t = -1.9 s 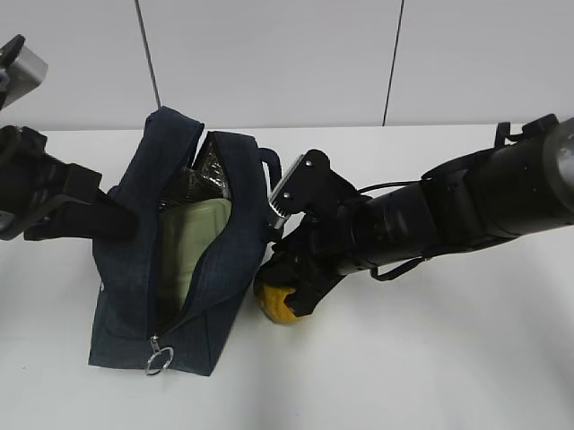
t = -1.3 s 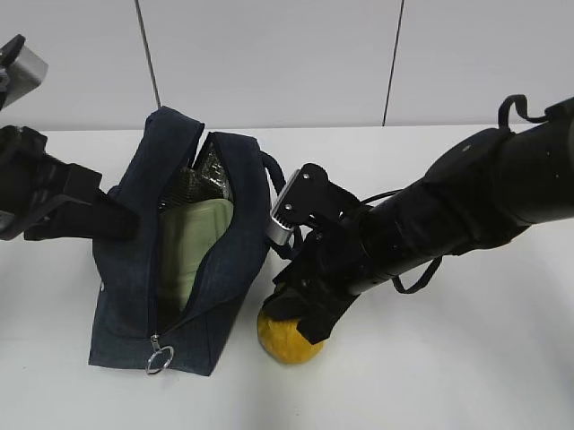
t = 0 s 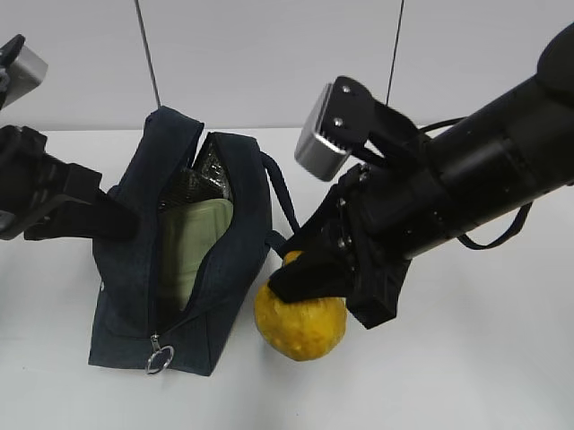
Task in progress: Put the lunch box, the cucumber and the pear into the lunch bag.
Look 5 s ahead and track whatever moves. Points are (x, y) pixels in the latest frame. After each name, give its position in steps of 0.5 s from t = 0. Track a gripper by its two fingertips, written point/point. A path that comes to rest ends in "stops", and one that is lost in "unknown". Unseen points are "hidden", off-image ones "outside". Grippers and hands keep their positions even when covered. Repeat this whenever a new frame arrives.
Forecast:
yellow pear: (300, 312) (259, 265) (218, 218) (193, 213) (190, 242) (190, 242) (190, 242) (190, 242) (192, 242) (195, 242) (203, 242)
navy zippered lunch bag: (179, 244) (179, 244) (179, 244) (179, 244) (179, 244) (179, 244) (179, 244) (179, 244) (185, 243) (193, 243) (205, 243)
pale green lunch box: (192, 253) (192, 253) (192, 253) (192, 253) (192, 253) (192, 253) (192, 253) (192, 253) (196, 252) (203, 251) (214, 250)
robot's left gripper: (132, 228)/(132, 228) (132, 227)/(132, 227) (132, 227)/(132, 227) (131, 223)/(131, 223) (131, 223)/(131, 223) (131, 223)/(131, 223) (131, 223)/(131, 223) (131, 223)/(131, 223) (131, 223)/(131, 223) (131, 223)/(131, 223) (156, 230)/(156, 230)
robot's right gripper: (280, 281)/(286, 257) (221, 134)/(236, 117) (192, 124)/(208, 112) (189, 157)/(214, 140) (223, 95)/(256, 93) (232, 166)/(265, 164) (269, 230)/(302, 223) (271, 182)/(306, 178) (249, 191)/(283, 189) (254, 205)/(264, 205) (280, 191)/(280, 191)

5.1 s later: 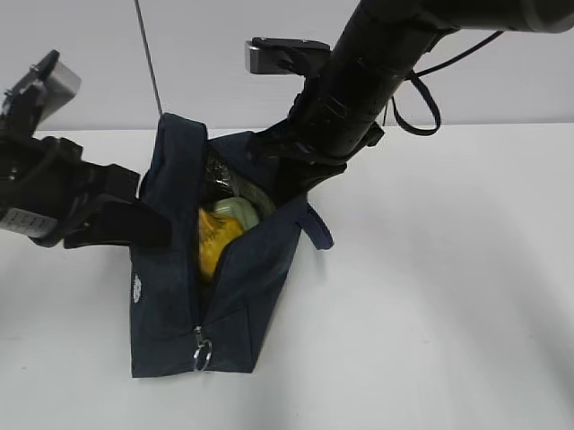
yellow pear: (215, 242) (289, 233) (305, 232) (313, 230) (320, 229) (323, 229) stops
navy zippered lunch bag: (214, 246) (300, 231) (307, 233) (314, 235) (320, 236) stops
pale green lunch box: (223, 251) (307, 238) (317, 237) (319, 241) (321, 245) stops
robot's left gripper: (168, 235)/(168, 235) (236, 210)/(236, 210) (247, 218)/(247, 218) (243, 224)/(255, 220) (240, 240)/(265, 233) (243, 237)/(268, 232) (242, 215)/(266, 214) (261, 224)/(285, 230) (255, 220)/(281, 226) (269, 236)/(279, 238) (270, 240)/(278, 242)
robot's right gripper: (292, 192)/(293, 192) (385, 170)/(385, 170) (373, 174)/(374, 173) (356, 187)/(381, 173) (347, 184)/(377, 170) (361, 156)/(393, 141) (364, 103)/(400, 92) (397, 175)/(430, 162) (412, 308)/(439, 284) (401, 373)/(416, 346) (399, 396)/(409, 371)

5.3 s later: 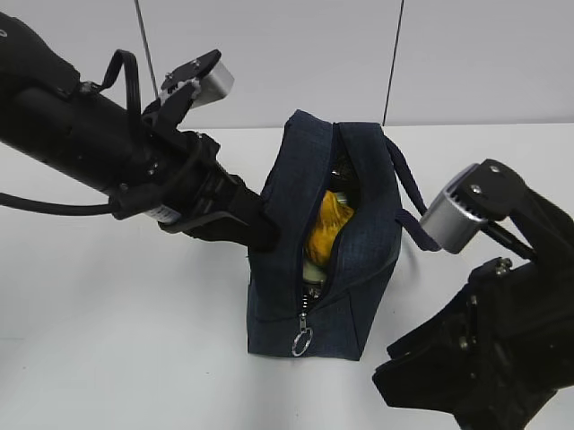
robot's left gripper: (274, 241)/(275, 241) (278, 237)/(278, 237) (281, 232)/(282, 232) (281, 226)/(281, 227) stops
robot's right gripper: (384, 388)/(395, 366) (368, 349)/(379, 324) (352, 371)/(363, 344) (300, 375)/(319, 348) (303, 358)/(322, 332) (304, 352)/(323, 323) (298, 351)/(315, 321) (293, 370)/(310, 339) (304, 354)/(315, 334) (297, 346)/(304, 334) (302, 343)/(309, 331)

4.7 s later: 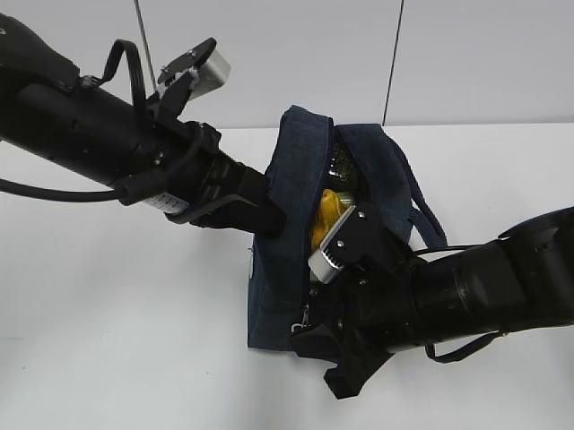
robot's left gripper: (280, 226)/(281, 226) (280, 226)/(281, 226) (280, 225)/(280, 225) (280, 227)/(280, 227) (280, 225)/(280, 225) (280, 226)/(280, 226) (281, 225)/(281, 225) (281, 223)/(281, 223) (281, 214)/(281, 214) (278, 214)/(283, 214) (270, 203)/(289, 203)
robot's right gripper: (295, 345)/(302, 332) (305, 338)/(308, 333) (310, 345)/(310, 344) (309, 353)/(309, 353) (313, 322)/(314, 321) (317, 292)/(317, 292) (326, 252)/(326, 252) (325, 193)/(326, 192) (309, 171)/(309, 171) (305, 203)/(306, 203) (307, 197)/(307, 196)

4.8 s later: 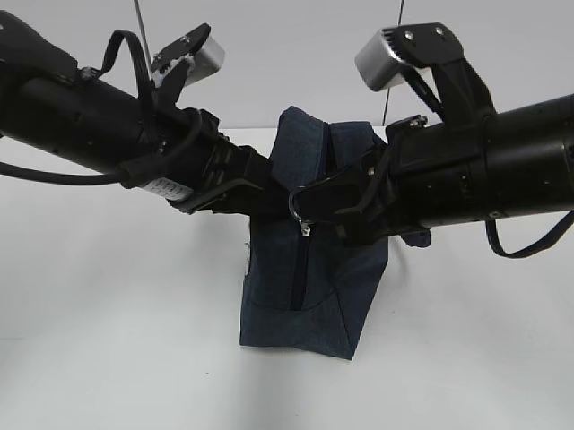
robot's left gripper: (271, 207)/(289, 207) (271, 201)/(290, 201) (281, 201)/(283, 201) (281, 196)/(281, 196) (281, 193)/(281, 193) (274, 196)/(274, 196) (248, 217)/(268, 222) (260, 246)/(275, 250) (268, 248)/(269, 248) (266, 251)/(267, 251) (264, 259)/(264, 259)
robot's right gripper: (304, 204)/(305, 204) (315, 180)/(315, 180) (314, 183)/(314, 183) (323, 191)/(323, 191) (337, 169)/(338, 169) (321, 175)/(321, 175) (321, 173)/(321, 174) (321, 175)/(321, 175) (323, 172)/(323, 172) (336, 140)/(337, 140) (345, 113)/(345, 113)

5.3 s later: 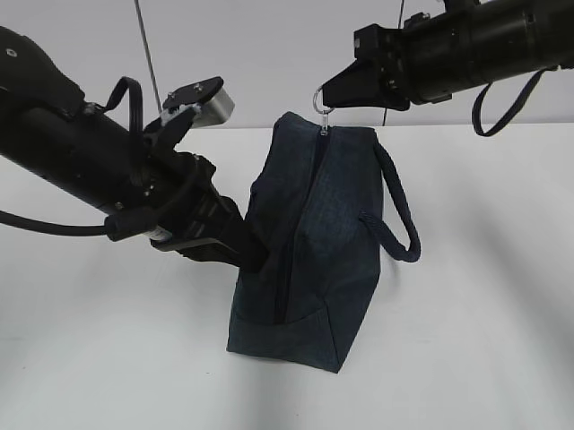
robot's left gripper: (262, 262)/(262, 262) (261, 264)/(261, 264) (261, 266)/(261, 266) (261, 268)/(261, 268) (254, 225)/(274, 225) (258, 96)/(283, 90) (280, 106)/(303, 100) (283, 140)/(297, 138) (288, 145)/(290, 144) (285, 139)/(287, 139) (301, 129)/(303, 128)
robot's right gripper: (332, 94)/(332, 94) (342, 85)/(342, 85) (345, 114)/(345, 114) (340, 124)/(340, 124) (335, 110)/(336, 110) (331, 106)/(331, 106) (330, 104)/(331, 105) (330, 103)/(330, 103) (333, 100)/(334, 100) (335, 113)/(335, 113) (336, 141)/(336, 142)

